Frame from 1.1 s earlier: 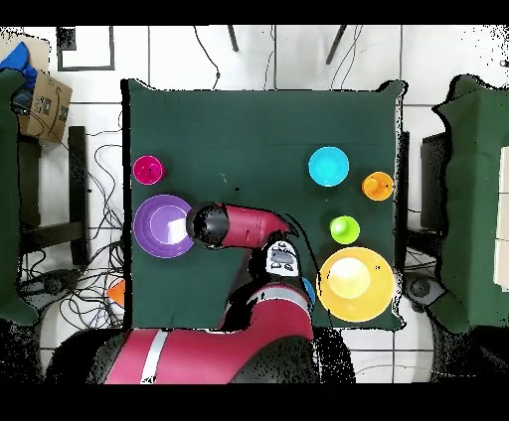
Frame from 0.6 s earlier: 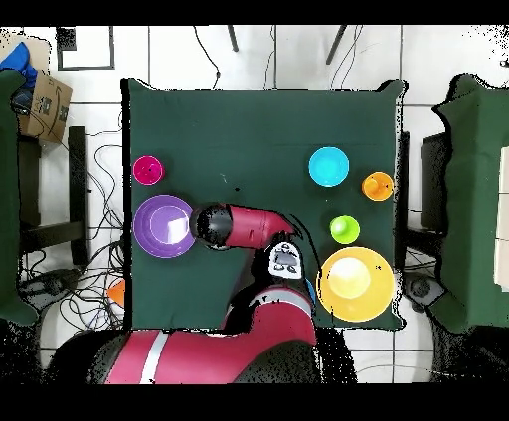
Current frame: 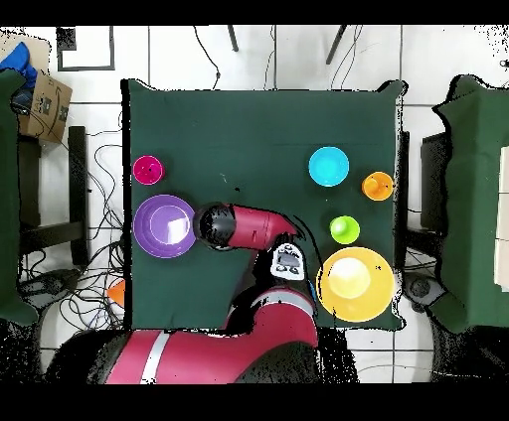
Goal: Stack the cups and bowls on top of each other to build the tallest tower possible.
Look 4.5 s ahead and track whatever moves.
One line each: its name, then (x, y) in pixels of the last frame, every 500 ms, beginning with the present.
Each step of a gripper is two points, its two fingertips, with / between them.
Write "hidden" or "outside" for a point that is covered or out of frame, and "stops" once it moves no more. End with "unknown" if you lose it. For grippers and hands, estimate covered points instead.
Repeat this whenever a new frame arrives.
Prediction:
yellow-green cup: hidden hidden hidden (248, 216) (245, 212) (238, 208) (227, 206) hidden hidden hidden
gripper: (234, 222)/(234, 222) (236, 220)/(236, 220) (238, 209)/(238, 209) (238, 207)/(238, 207) (238, 205)/(238, 205) (229, 204)/(229, 204) (218, 202)/(218, 202) (215, 196)/(215, 196) stops

